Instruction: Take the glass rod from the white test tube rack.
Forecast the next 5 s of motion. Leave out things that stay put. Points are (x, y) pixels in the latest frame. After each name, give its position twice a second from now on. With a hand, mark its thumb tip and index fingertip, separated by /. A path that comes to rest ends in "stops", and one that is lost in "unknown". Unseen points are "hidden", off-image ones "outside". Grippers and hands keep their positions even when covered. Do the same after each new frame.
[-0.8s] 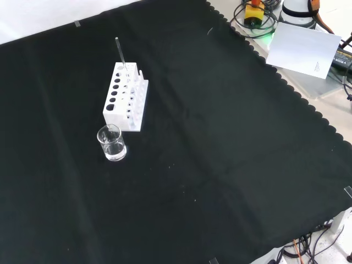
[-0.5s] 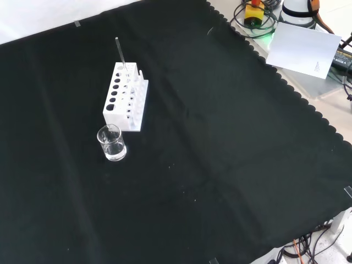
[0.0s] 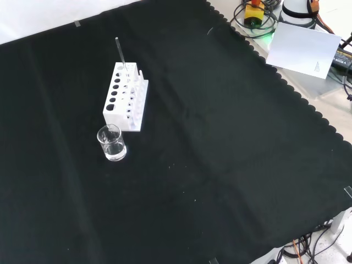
white and black robot hand: outside outside outside outside outside (123, 21)/(100, 20) (125, 32)/(103, 31) (125, 42)/(105, 41) (123, 45)/(105, 45) (122, 45)/(110, 46) (124, 41)/(114, 38)

